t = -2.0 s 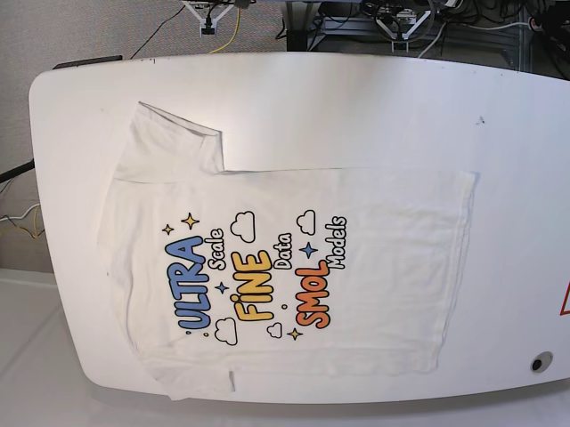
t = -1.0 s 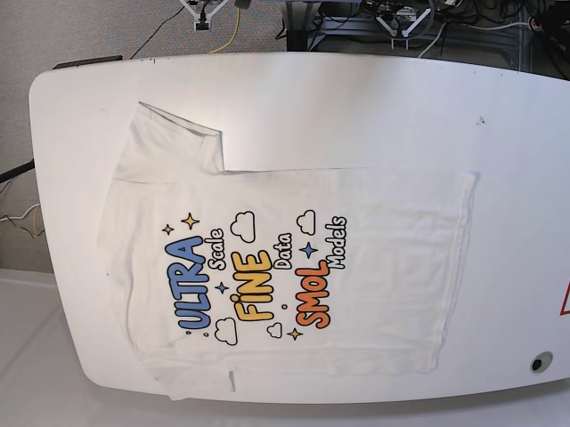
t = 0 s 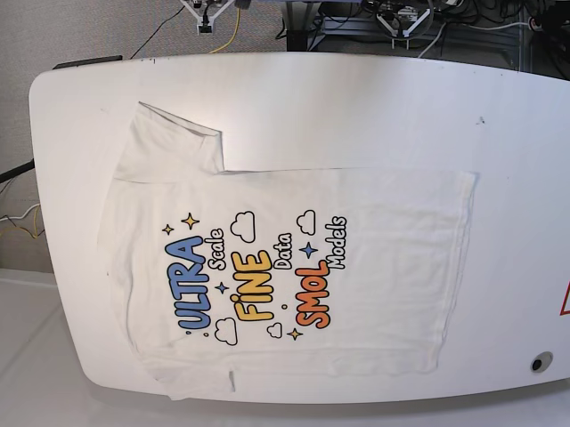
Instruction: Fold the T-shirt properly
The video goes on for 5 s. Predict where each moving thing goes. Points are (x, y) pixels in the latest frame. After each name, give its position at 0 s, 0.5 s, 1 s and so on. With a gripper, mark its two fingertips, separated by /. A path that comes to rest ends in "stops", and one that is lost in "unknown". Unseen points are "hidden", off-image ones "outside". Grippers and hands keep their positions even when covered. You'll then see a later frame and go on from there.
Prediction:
robot's left gripper: (400, 18)/(399, 18) (400, 18)/(400, 18) (403, 4)/(403, 4) (427, 2)/(427, 2) outside (447, 9)/(447, 9) (488, 38)/(488, 38) (503, 69)/(503, 68) (497, 94)/(496, 93) (499, 117)/(495, 115) (505, 133)/(494, 129)
robot's right gripper: (216, 1)/(216, 1) outside outside outside outside outside outside (130, 11)/(130, 11) (121, 44)/(121, 44) (111, 75)/(110, 75) (115, 111)/(107, 110)

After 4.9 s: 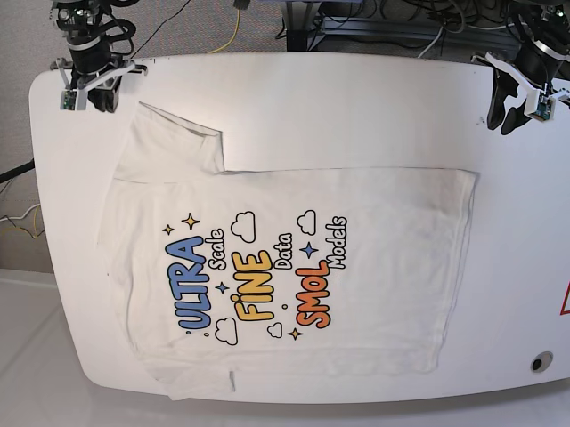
robot's left gripper: (504, 132)/(495, 128) (503, 134)/(490, 128) (505, 142)/(487, 134) (503, 152)/(487, 145) (504, 154)/(488, 147) (504, 150)/(488, 144) (505, 151)/(489, 145) (506, 154)/(489, 147) stops
robot's right gripper: (113, 105)/(109, 105) (130, 97)/(109, 94) (127, 92)/(104, 89) (129, 111)/(107, 107) (130, 115)/(109, 110) (117, 140)/(99, 133) (123, 150)/(108, 144) (126, 143)/(113, 135) (132, 153)/(120, 146) (138, 152)/(126, 145) (140, 154)/(130, 149)

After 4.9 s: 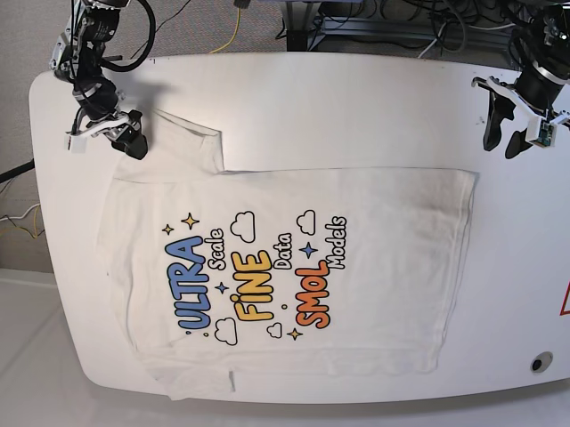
white printed T-shirt: (273, 261) (273, 261) (273, 261) (273, 261) (273, 261) (273, 261) (273, 261) (273, 261) (273, 261) (273, 261) (263, 249)
robot's left gripper: (508, 157)/(490, 150) (506, 157)/(489, 153) (508, 171)/(493, 170) (503, 173)/(489, 173) (496, 171)/(482, 172) (487, 174)/(475, 176) (481, 176)/(469, 178) (470, 174)/(469, 175) (465, 171)/(465, 171) (463, 174)/(456, 176) (451, 146)/(451, 146)
robot's right gripper: (141, 153)/(129, 146) (137, 151)/(137, 151) (139, 150)/(139, 150) (138, 150)/(138, 150) (139, 150)/(138, 150) (140, 151)/(139, 151) (140, 150)/(140, 150) (140, 150)/(139, 150) (140, 150)/(139, 149) (139, 150)/(139, 150) (129, 139)/(129, 138)

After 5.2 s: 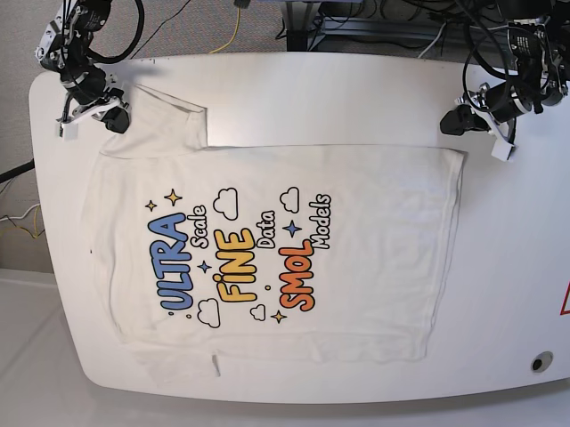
white printed T-shirt: (257, 242) (257, 242) (257, 242) (257, 242) (257, 242) (258, 238) (254, 231) (251, 227) stops
robot's left gripper: (448, 133)/(448, 133) (454, 139)/(446, 137) (474, 163)/(456, 162) (476, 163)/(460, 164) (463, 153)/(462, 153) (463, 143)/(462, 143) (476, 121)/(475, 121) (480, 105)/(480, 105) (478, 105)/(477, 104) (480, 107)/(465, 105) (482, 111)/(462, 107)
robot's right gripper: (124, 130)/(123, 130) (131, 131)/(130, 131) (131, 130)/(131, 130) (130, 129)/(130, 129) (131, 129)/(130, 129) (129, 123)/(128, 123) (113, 107)/(112, 107) (107, 110)/(107, 110) stops

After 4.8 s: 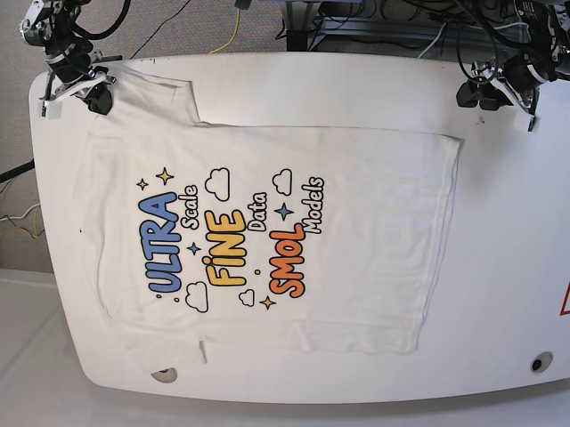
robot's left gripper: (482, 110)/(463, 107) (479, 110)/(460, 106) (476, 106)/(458, 102) (473, 116)/(456, 113) (465, 137)/(449, 135) (466, 147)/(450, 144) (470, 162)/(453, 160) (469, 165)/(453, 163) (469, 169)/(453, 166) (467, 164)/(451, 163) (468, 162)/(454, 162)
robot's right gripper: (105, 111)/(105, 111) (105, 112)/(105, 112) (105, 112)/(104, 112) (105, 113)/(104, 113) (121, 123)/(121, 122) (122, 131)/(121, 131) stops

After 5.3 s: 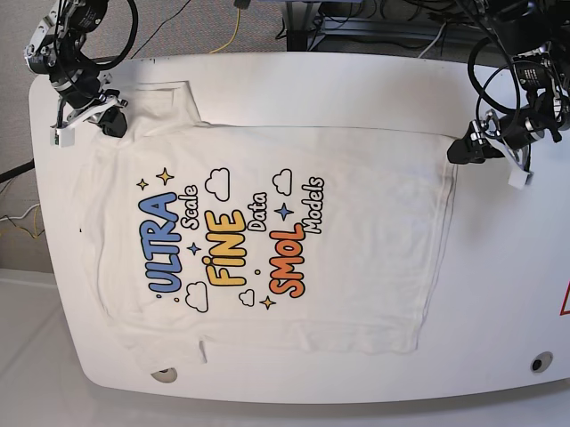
robot's left gripper: (468, 162)/(454, 162) (457, 164)/(443, 163) (441, 165)/(427, 164) (421, 167)/(407, 165) (416, 168)/(403, 166) (416, 168)/(403, 166) (414, 165)/(406, 164) (410, 159)/(409, 159) (410, 159)/(409, 159) (410, 157)/(409, 157) (411, 148)/(410, 148)
robot's right gripper: (121, 135)/(120, 134) (121, 134)/(120, 134) (121, 134)/(120, 134) (121, 134)/(121, 134) (122, 134)/(121, 133) (121, 134)/(121, 134) (121, 134)/(121, 134) (121, 134)/(121, 134) (122, 134)/(121, 134) (122, 131)/(121, 131) (124, 114)/(123, 114)

